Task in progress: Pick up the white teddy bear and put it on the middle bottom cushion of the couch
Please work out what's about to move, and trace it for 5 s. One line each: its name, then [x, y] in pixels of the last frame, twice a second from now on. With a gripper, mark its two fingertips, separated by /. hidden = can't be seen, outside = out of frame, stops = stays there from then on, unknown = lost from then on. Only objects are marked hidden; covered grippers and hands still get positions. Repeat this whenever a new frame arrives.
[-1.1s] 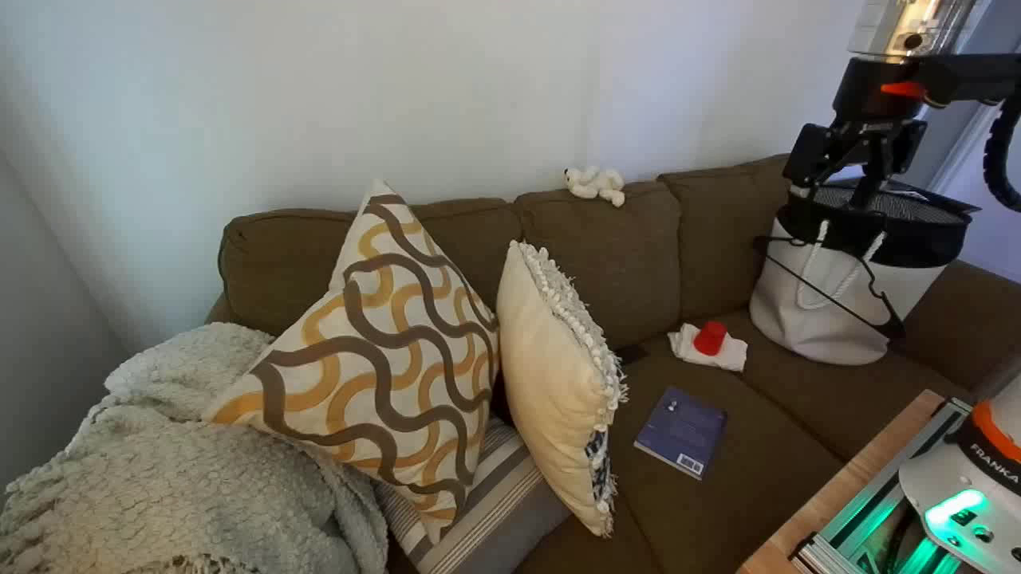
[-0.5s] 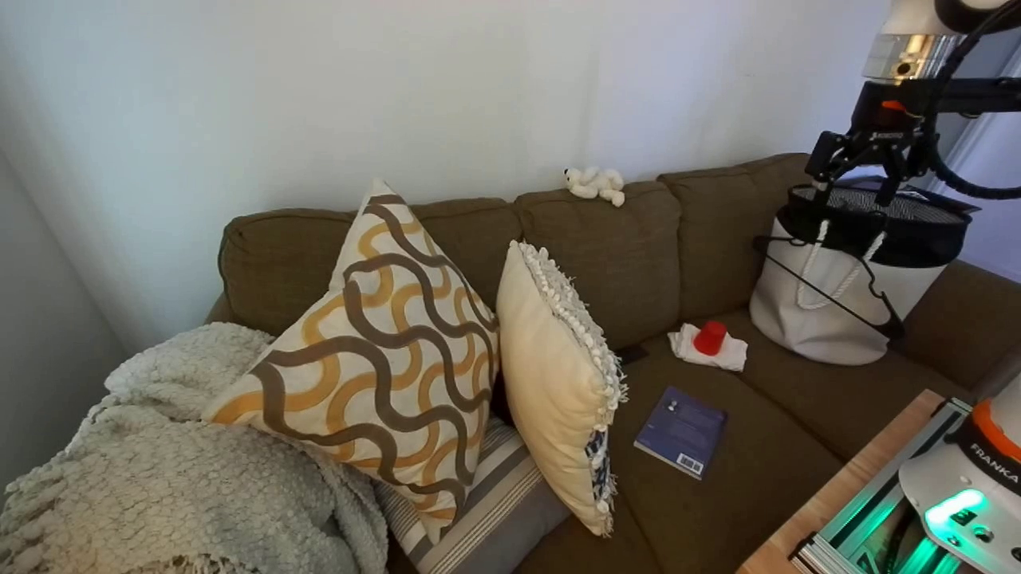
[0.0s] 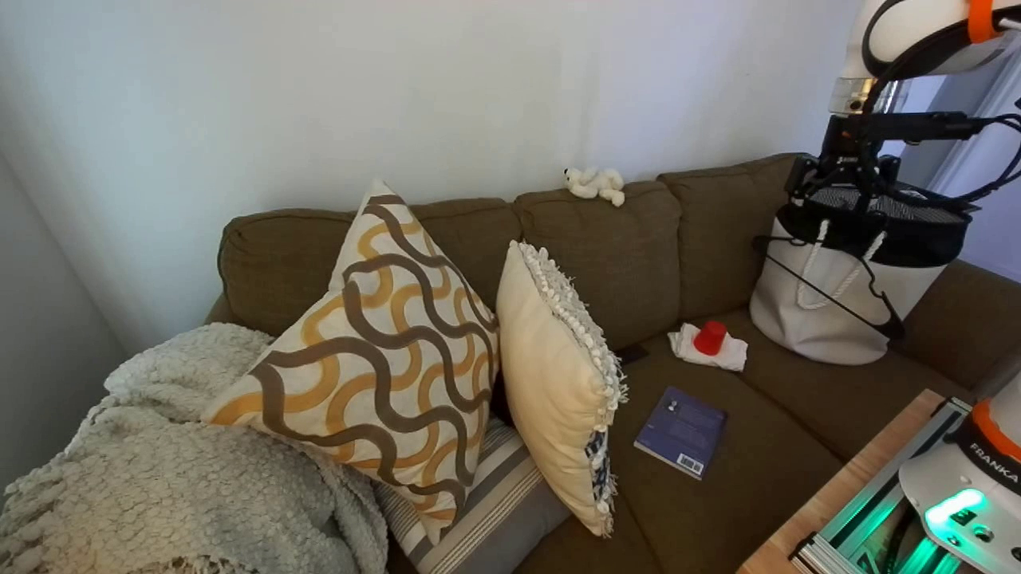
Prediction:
gripper: [856, 219]/[802, 220] [856, 215]/[802, 215] [855, 226]/[802, 223] [839, 230]/[788, 228] [797, 229]/[751, 218] [743, 238]/[702, 223] [727, 212]/[690, 196] [706, 189]/[673, 184] [663, 184]/[635, 186] [646, 188]/[618, 189] [629, 182]/[603, 187]

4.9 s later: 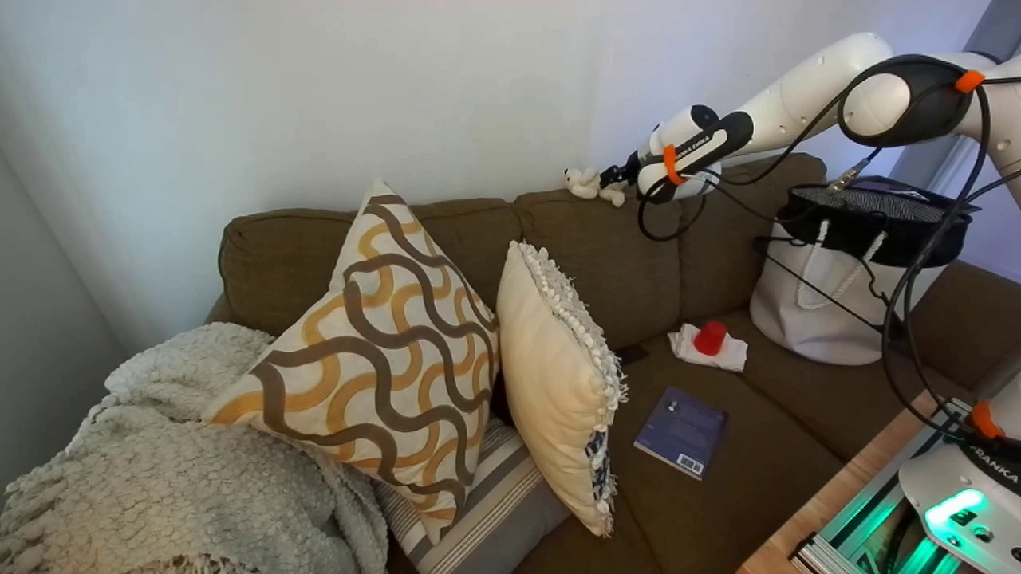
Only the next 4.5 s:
white teddy bear: [595, 185] [595, 185] [595, 185] [595, 185] [591, 185] [615, 153] [681, 158] [732, 207] [748, 327] [755, 402]
gripper: [628, 183]/[602, 186] [644, 174]/[617, 182] [634, 188]/[609, 195] [624, 178]/[614, 180] [613, 181]/[611, 181] [623, 117]/[621, 117] [702, 106]/[699, 106] [756, 168]/[753, 168] [772, 282]/[768, 282] [781, 372]/[755, 371]

